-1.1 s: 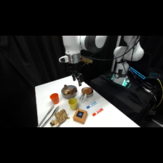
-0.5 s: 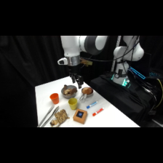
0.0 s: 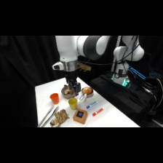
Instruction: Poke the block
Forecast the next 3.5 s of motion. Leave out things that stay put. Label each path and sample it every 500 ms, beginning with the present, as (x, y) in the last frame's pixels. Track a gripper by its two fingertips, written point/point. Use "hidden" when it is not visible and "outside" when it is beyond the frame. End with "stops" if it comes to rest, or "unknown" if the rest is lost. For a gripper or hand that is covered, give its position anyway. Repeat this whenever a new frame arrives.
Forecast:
robot gripper: (71, 89)/(77, 95) (70, 97)/(72, 99) (72, 103)/(73, 104) (74, 109)/(74, 109) (78, 113)/(78, 114) (80, 114)/(81, 115) (80, 114)/(81, 115) (82, 112)/(83, 113)

